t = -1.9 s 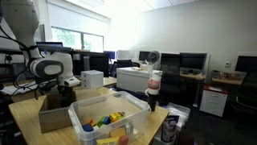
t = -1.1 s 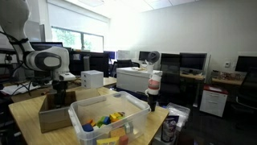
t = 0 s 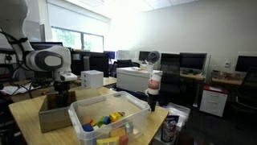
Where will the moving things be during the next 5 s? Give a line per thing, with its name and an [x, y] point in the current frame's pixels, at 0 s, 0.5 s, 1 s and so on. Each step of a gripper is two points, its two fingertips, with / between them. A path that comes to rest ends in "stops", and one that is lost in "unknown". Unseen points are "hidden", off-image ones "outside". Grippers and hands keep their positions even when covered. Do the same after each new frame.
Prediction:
brown cardboard box: [62, 110] [62, 110] [62, 110] [62, 110] [71, 106] [76, 101] [78, 98] stops
gripper: [61, 113]/[66, 107] [59, 113]/[63, 108] [59, 113]/[63, 108] [72, 105]/[71, 101] [82, 99]/[77, 97] [84, 96]/[79, 94] [86, 95]/[80, 92] [87, 94]/[81, 92] [86, 95]/[81, 93] [78, 101]/[75, 97] [75, 102]/[73, 98]

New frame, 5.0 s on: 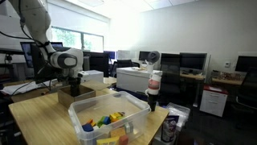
gripper: [75, 102]/[73, 98] [75, 103]/[73, 99] [78, 104]/[75, 99] [79, 105]/[76, 100] [77, 102]/[73, 97] [77, 99]/[72, 94] [81, 101]/[77, 97] [81, 98]/[78, 95] [79, 98]/[76, 95] [77, 101]/[75, 98] [77, 102]/[75, 99]

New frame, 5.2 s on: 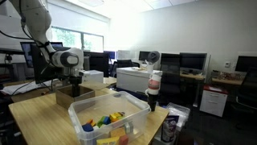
gripper: [77, 102]/[75, 98] [76, 104]/[74, 100] [78, 106]/[75, 102] [79, 105]/[76, 103] [82, 103]/[79, 100] [83, 101]/[81, 96] [83, 98]/[81, 94] [84, 96]/[82, 92] [86, 98]/[84, 93] stops

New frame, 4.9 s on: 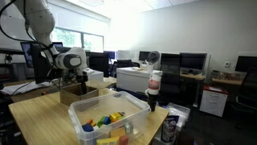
small pale wooden block: hidden hidden hidden hidden hidden [84, 92] [83, 83] [94, 72] [102, 76] [100, 96] [98, 118]
gripper: [85, 98]/[85, 94] [84, 101]/[83, 96] [86, 103]/[85, 98] [86, 103]/[86, 100] [86, 102]/[86, 101] [83, 96]/[82, 94] [82, 86]/[81, 85] [94, 75]/[93, 75] [102, 80]/[102, 80] [100, 102]/[101, 100] [95, 115]/[96, 111]

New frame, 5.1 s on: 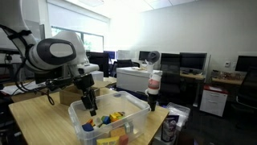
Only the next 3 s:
gripper: [94, 116]/[96, 111] [92, 102]/[91, 98] [87, 84]/[82, 83] [81, 81]/[76, 80] [74, 84]/[67, 82] [67, 83]/[58, 82] [59, 77]/[52, 77]

